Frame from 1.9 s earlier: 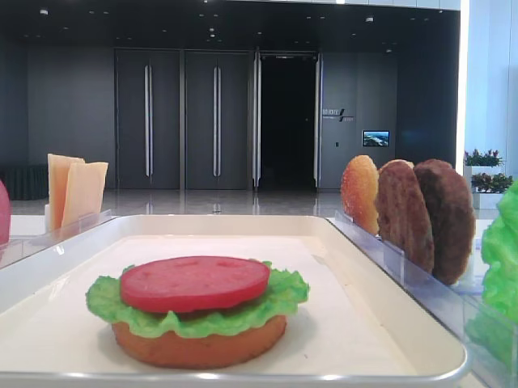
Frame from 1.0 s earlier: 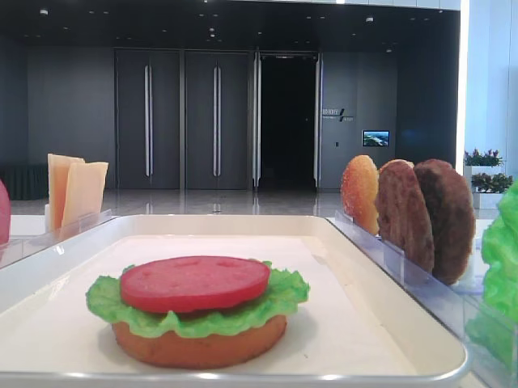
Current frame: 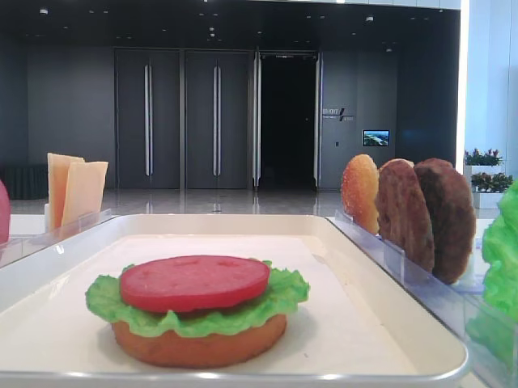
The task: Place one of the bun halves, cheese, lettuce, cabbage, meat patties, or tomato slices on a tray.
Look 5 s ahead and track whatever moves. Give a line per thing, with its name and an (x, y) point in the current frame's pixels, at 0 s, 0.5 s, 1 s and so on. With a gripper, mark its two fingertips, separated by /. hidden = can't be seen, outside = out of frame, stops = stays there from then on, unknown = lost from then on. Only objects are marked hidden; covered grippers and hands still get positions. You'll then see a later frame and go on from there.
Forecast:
robot's right gripper: outside outside outside (489, 63)/outside (390, 71)/(463, 78) (349, 110)/(424, 118) (339, 105)/(412, 116) (331, 123)/(404, 135) (329, 143)/(400, 151) (334, 169)/(404, 175) (335, 169)/(403, 173)

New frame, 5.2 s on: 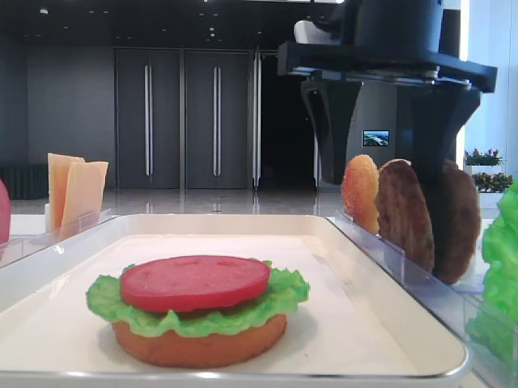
brown meat patty: (405, 220) (405, 220) (404, 220) (411, 219) (415, 219) (364, 158) (366, 116) (365, 86) (382, 43) (424, 18) (471, 4)
robot's right gripper: (342, 187)/(411, 190) (356, 190)/(406, 190) (366, 190)/(396, 189) (386, 193)/(408, 190) (396, 192)/(411, 190) (344, 135)/(359, 134) (347, 83)/(360, 83) (355, 73)/(368, 74) (370, 2)/(384, 5) outside outside

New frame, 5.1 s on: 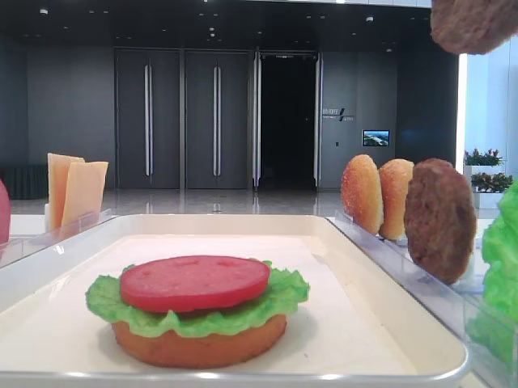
brown meat patty: (479, 2) (510, 11) (516, 16) hidden hidden (211, 16) (191, 70) (176, 121) (165, 129) (164, 154) (168, 176)
robot's right gripper: outside outside outside outside outside outside (209, 27)/(225, 47) (192, 98)/(208, 116) (182, 86)/(199, 105) (175, 99)/(192, 119) (185, 125)/(203, 147)

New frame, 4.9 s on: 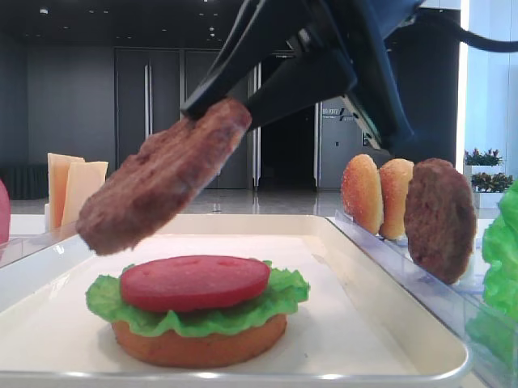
brown meat patty: (164, 176) (180, 175) (197, 173) (190, 177) (183, 188) (183, 205) (188, 216) (187, 220) (185, 223) (183, 225) (185, 227)
robot's right gripper: (183, 120)/(201, 141) (208, 114)/(224, 137) (213, 117)/(229, 139) (213, 139)/(227, 158) (206, 137)/(220, 155) (202, 163)/(215, 180) (207, 170)/(221, 188) (210, 174)/(224, 191) (198, 174)/(212, 191) (202, 178)/(216, 194) (205, 180)/(219, 197)

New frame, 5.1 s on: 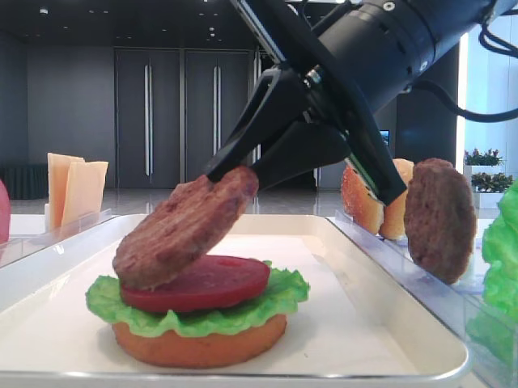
brown meat patty: (185, 228) (187, 230) (188, 230) (192, 235) (199, 244) (204, 254) (208, 264) stops
robot's right gripper: (206, 182)/(220, 198) (209, 186)/(223, 201) (209, 186)/(224, 202) (208, 185)/(226, 204) (199, 176)/(241, 221) (197, 176)/(264, 241) (233, 140)/(300, 196) (337, 51)/(402, 88) (422, 10)/(483, 22) outside outside

